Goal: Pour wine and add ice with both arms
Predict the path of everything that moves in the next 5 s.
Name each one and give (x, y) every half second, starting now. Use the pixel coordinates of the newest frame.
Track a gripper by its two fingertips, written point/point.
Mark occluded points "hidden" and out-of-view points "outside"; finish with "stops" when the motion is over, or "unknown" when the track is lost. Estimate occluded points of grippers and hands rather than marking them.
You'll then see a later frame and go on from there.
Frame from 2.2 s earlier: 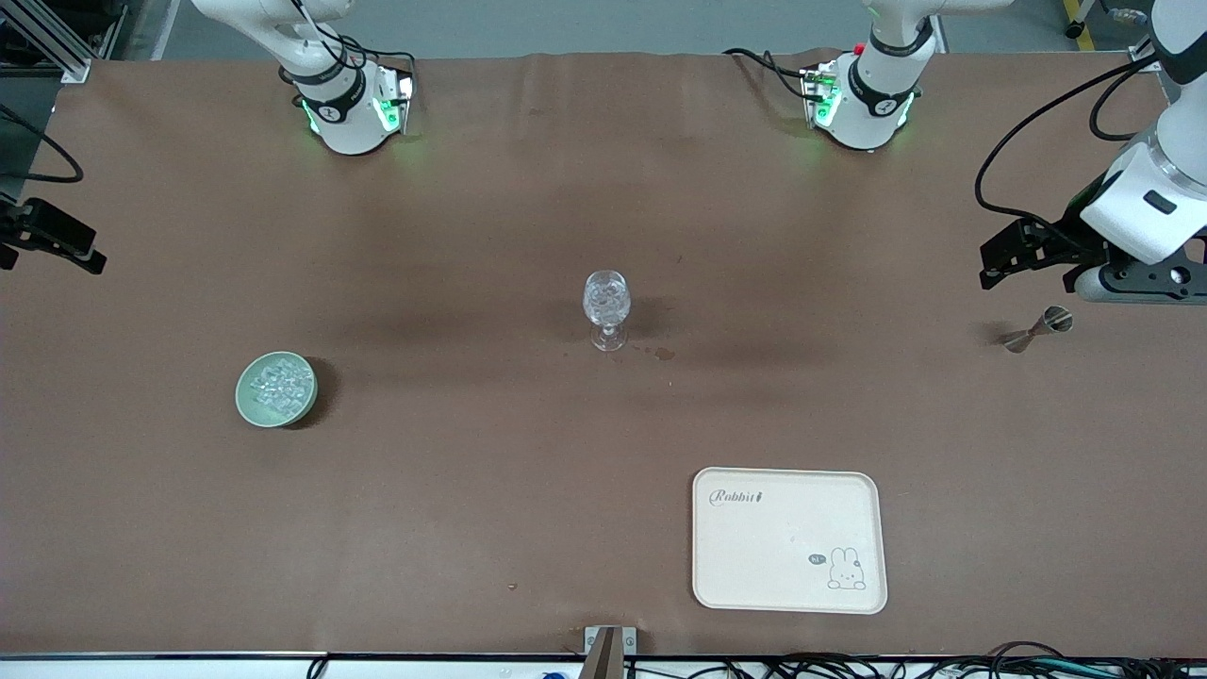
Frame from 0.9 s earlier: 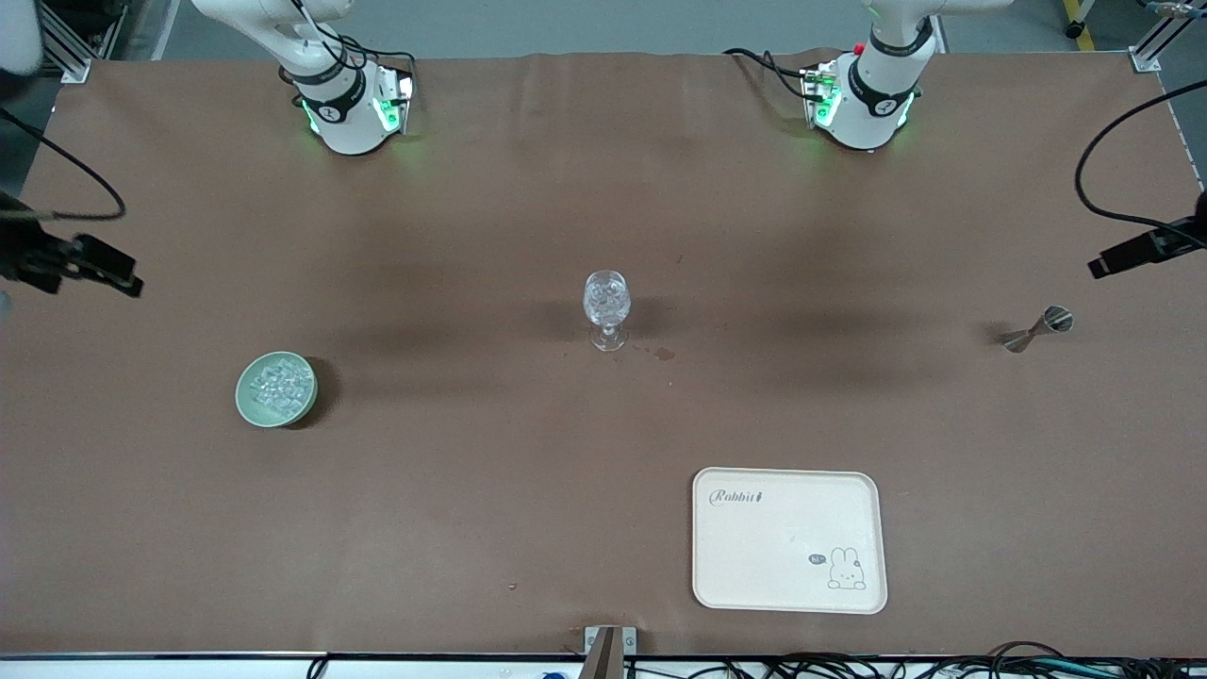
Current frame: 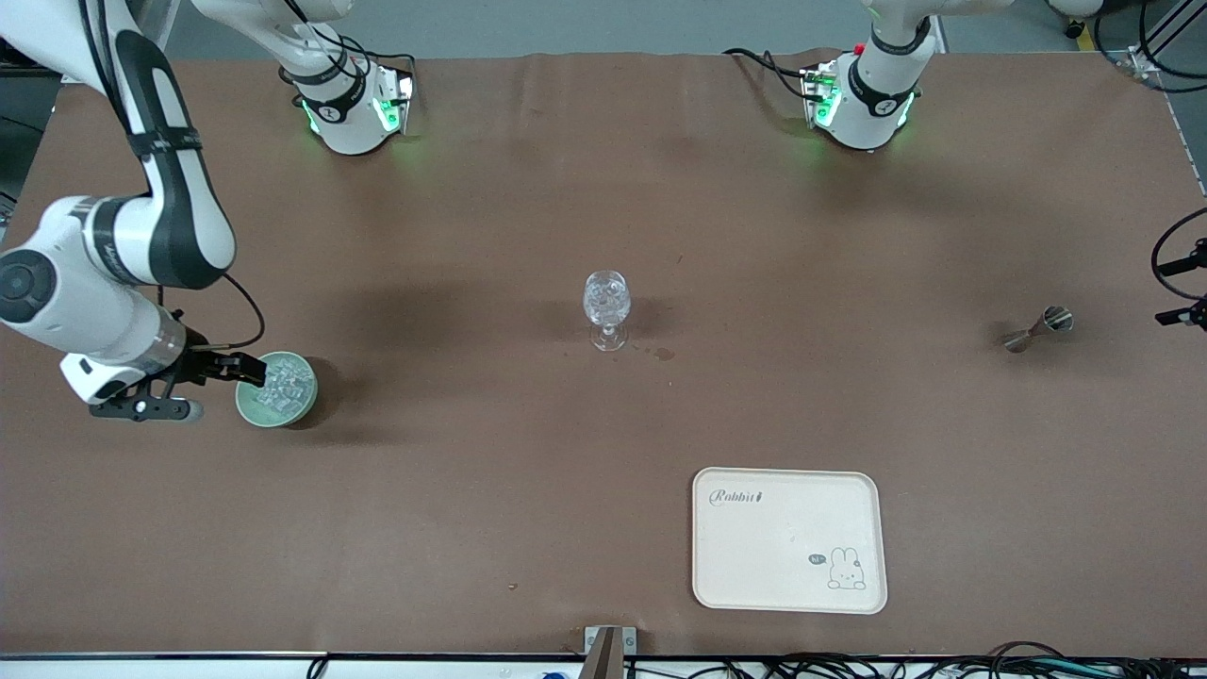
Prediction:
steel jigger: (1039, 330) (1039, 330) (1039, 330) (1039, 330) (1039, 330) (1039, 330) (1037, 330) (1030, 334) (1001, 346) (944, 358) (854, 349)
clear ice cube: (290, 387) (290, 387) (290, 387) (290, 387) (290, 387) (290, 387) (290, 387) (290, 387) (283, 387) (266, 390) (215, 370)
robot's left gripper: (1156, 320)/(1158, 275) (1130, 320)/(1118, 275) (1079, 337)/(1065, 293) (1050, 352)/(1034, 308) (1039, 349)/(1024, 309) (1024, 344)/(1015, 321) (1022, 341)/(1017, 330) (1018, 340)/(1014, 329) (996, 362)/(992, 350) (935, 372)/(934, 359) (840, 361)/(843, 348)
robot's right gripper: (204, 379)/(259, 381) (237, 386)/(285, 387) (247, 385)/(289, 385) (254, 388)/(289, 388) (255, 388)/(291, 388) (259, 384)/(294, 384) (260, 386)/(290, 386) (264, 390)/(288, 390) (262, 390)/(286, 390) (241, 391)/(267, 391) (219, 392)/(246, 393)

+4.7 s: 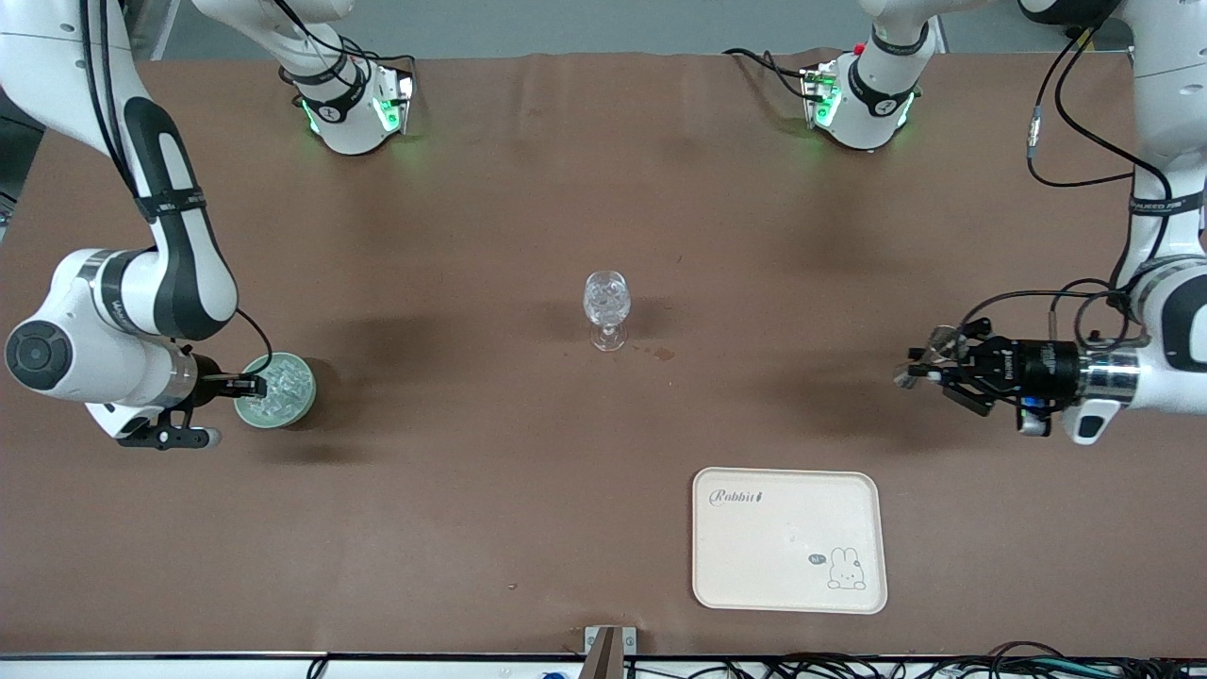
steel jigger: (924, 362) (815, 341) (712, 321) (664, 307) (645, 311) (638, 311) (641, 313) (643, 309) stops
clear ice cube: (260, 390) (191, 359) (122, 323) (59, 257) (68, 264) stops
robot's left gripper: (909, 369)/(909, 356) (801, 353)/(805, 340) (702, 335)/(707, 323) (660, 320)/(666, 309) (643, 325)/(648, 314) (636, 320)/(642, 310) (638, 323)/(644, 313) (639, 312)/(646, 302) (646, 316)/(653, 306) (651, 317)/(658, 307) (644, 308)/(652, 299)
robot's right gripper: (235, 390)/(261, 390) (193, 388)/(221, 390) (102, 312)/(137, 314) (39, 246)/(79, 249) (52, 257)/(90, 260) stops

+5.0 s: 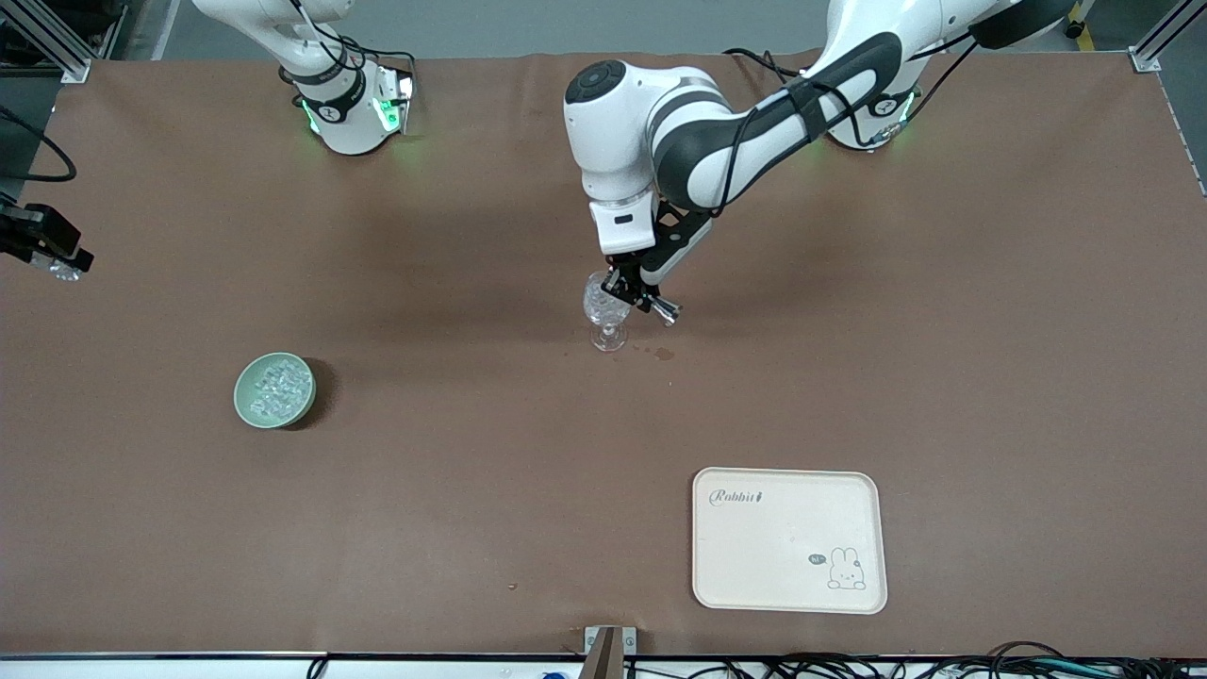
steel jigger: (647, 302) (647, 301) (651, 301) (676, 308) (737, 348) (772, 421) (806, 493) (833, 552) (828, 555) (817, 553) (815, 553)
clear ice cube: (66, 272) (123, 270) (194, 276) (316, 297) (464, 303) (518, 300) (572, 297) (615, 295) stops
robot's left gripper: (644, 308)/(652, 299) (645, 310)/(654, 301) (644, 302)/(651, 292) (679, 316)/(685, 304) (758, 364)/(763, 351) (799, 448)/(800, 434) (823, 524)/(819, 510) (832, 562)/(825, 550) (823, 576)/(814, 564) (809, 568)/(798, 553) (841, 582)/(803, 534)
robot's right gripper: (49, 260)/(88, 264) (71, 261)/(109, 264) (183, 263)/(219, 265) (301, 289)/(334, 294) (472, 290)/(502, 297) (570, 268)/(598, 276) (587, 267)/(614, 275) (587, 278)/(613, 287) stops

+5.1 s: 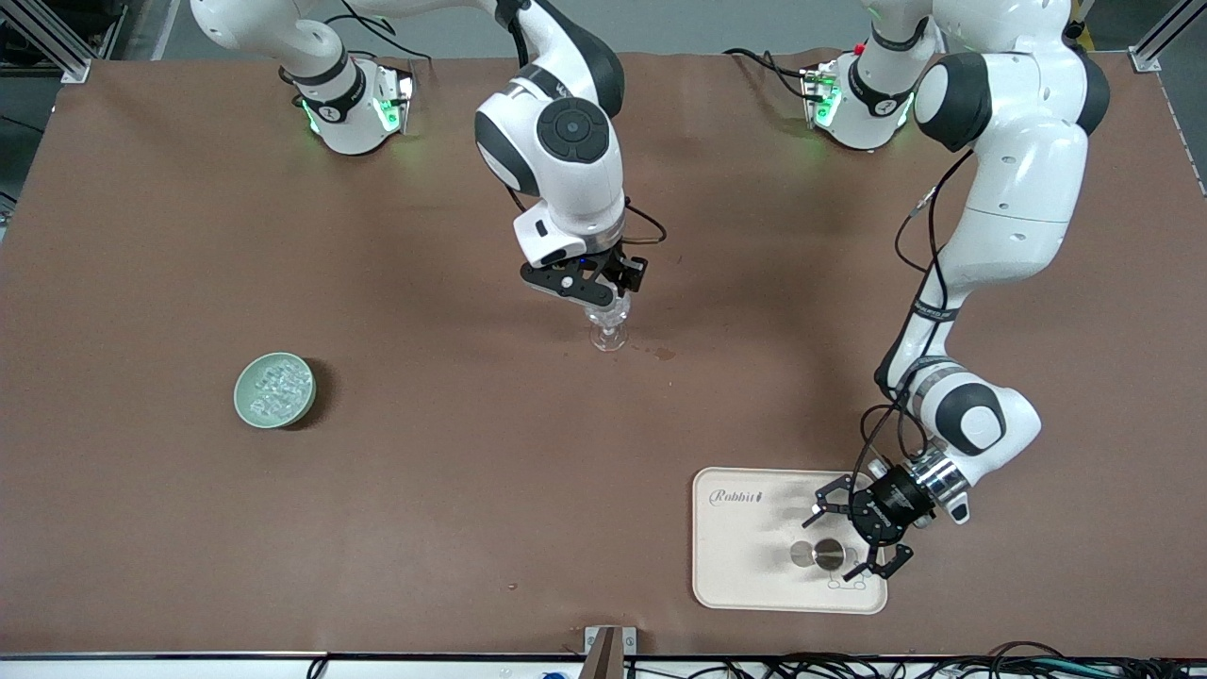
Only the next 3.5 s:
robot's left gripper: (844, 579)/(805, 530) (865, 559)/(834, 504) (908, 532)/(903, 478) (955, 536)/(959, 482) (977, 449)/(1024, 419) (995, 344)/(1067, 334) (971, 288)/(1046, 286) (957, 285)/(1033, 289)
robot's right gripper: (582, 279)/(620, 291) (495, 311)/(555, 332) (252, 313)/(321, 337) (55, 263)/(136, 280) (1, 253)/(85, 264) stops

